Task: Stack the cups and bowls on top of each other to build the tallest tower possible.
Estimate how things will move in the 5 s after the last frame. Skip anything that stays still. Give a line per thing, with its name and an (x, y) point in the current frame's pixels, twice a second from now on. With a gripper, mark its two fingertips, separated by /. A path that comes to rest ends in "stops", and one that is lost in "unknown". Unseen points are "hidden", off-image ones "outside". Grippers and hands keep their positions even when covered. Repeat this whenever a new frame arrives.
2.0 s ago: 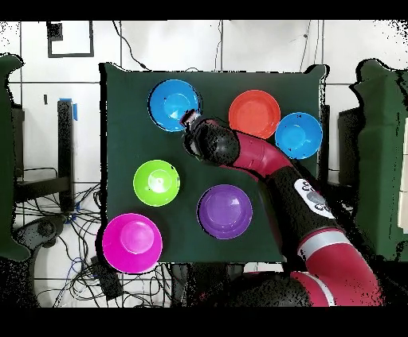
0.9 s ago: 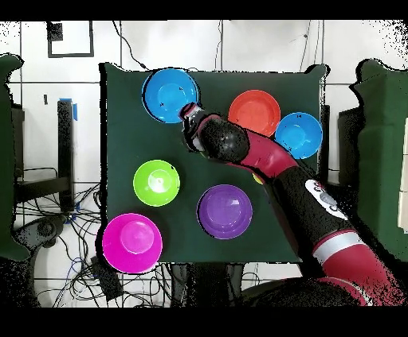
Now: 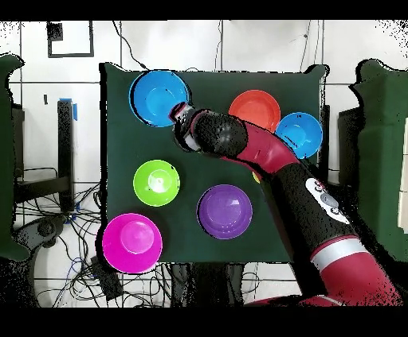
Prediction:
blue bowl: (159, 98) (158, 99) (170, 100) (177, 107) (180, 116) (178, 117) (182, 124) (196, 138) (197, 150) (199, 159) (210, 169)
gripper: (179, 116)/(179, 116) (182, 117)/(182, 117) (195, 119)/(195, 119) (203, 127)/(203, 127) (205, 135)/(205, 135) (203, 136)/(203, 136) (207, 142)/(207, 142) (221, 156)/(221, 156) (220, 168)/(220, 168) (225, 175)/(225, 175) (236, 185)/(236, 185)

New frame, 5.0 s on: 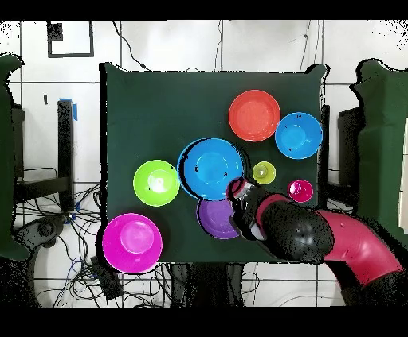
blue bowl: (210, 169) (218, 177) (214, 184) (214, 188) (213, 190) (213, 192) (215, 194) (225, 196) (227, 199) (226, 204) (226, 205)
gripper: (236, 184)/(236, 184) (243, 192)/(243, 192) (240, 196)/(240, 196) (240, 199)/(240, 199) (240, 201)/(240, 201) (239, 202)/(239, 202) (239, 204)/(239, 204) (250, 207)/(250, 207) (252, 210)/(252, 210) stops

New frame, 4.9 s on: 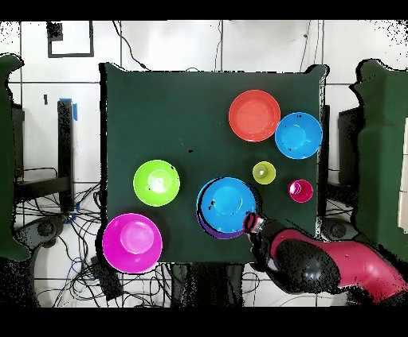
blue bowl: (226, 205) (224, 203) (221, 204) (219, 206) (219, 209) (220, 212) (222, 213) (224, 216) (223, 218) (221, 219) (219, 220)
gripper: (251, 213)/(251, 213) (249, 210)/(249, 210) (246, 210)/(246, 210) (244, 212)/(244, 212) (243, 215)/(243, 215) (246, 218)/(246, 218) (248, 219)/(248, 219) (247, 222)/(247, 222) (247, 223)/(247, 223) (245, 224)/(245, 224) (241, 227)/(241, 227)

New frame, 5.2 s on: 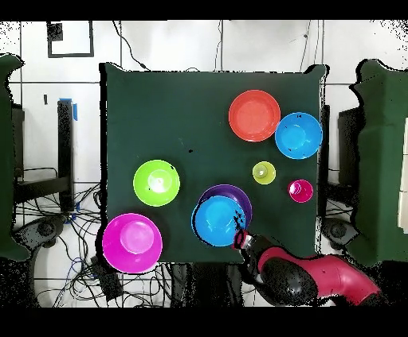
gripper: (241, 228)/(241, 228) (241, 229)/(241, 229) (239, 230)/(239, 230) (238, 230)/(238, 230) (242, 231)/(242, 231) (243, 230)/(243, 230) (241, 229)/(246, 231) (238, 227)/(247, 231) (237, 226)/(247, 230) (239, 222)/(249, 226) (238, 215)/(248, 220)

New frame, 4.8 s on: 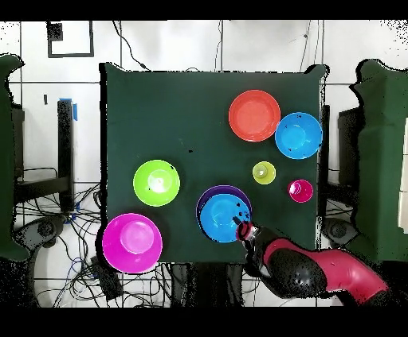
gripper: (238, 218)/(248, 222) (240, 209)/(250, 214) (241, 201)/(251, 206) (235, 186)/(246, 191) (230, 175)/(242, 179) (233, 168)/(245, 173) (236, 167)/(248, 173) (234, 176)/(246, 182) (236, 182)/(247, 188) (237, 179)/(247, 185) (245, 171)/(256, 177)

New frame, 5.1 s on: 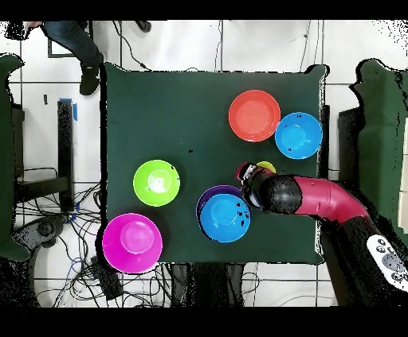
gripper: (251, 165)/(262, 172) (257, 159)/(267, 166) (252, 159)/(262, 166) (248, 157)/(258, 164) (248, 153)/(258, 160) (242, 149)/(252, 156) (239, 143)/(248, 150) (239, 135)/(248, 143) (235, 127)/(244, 135) stops

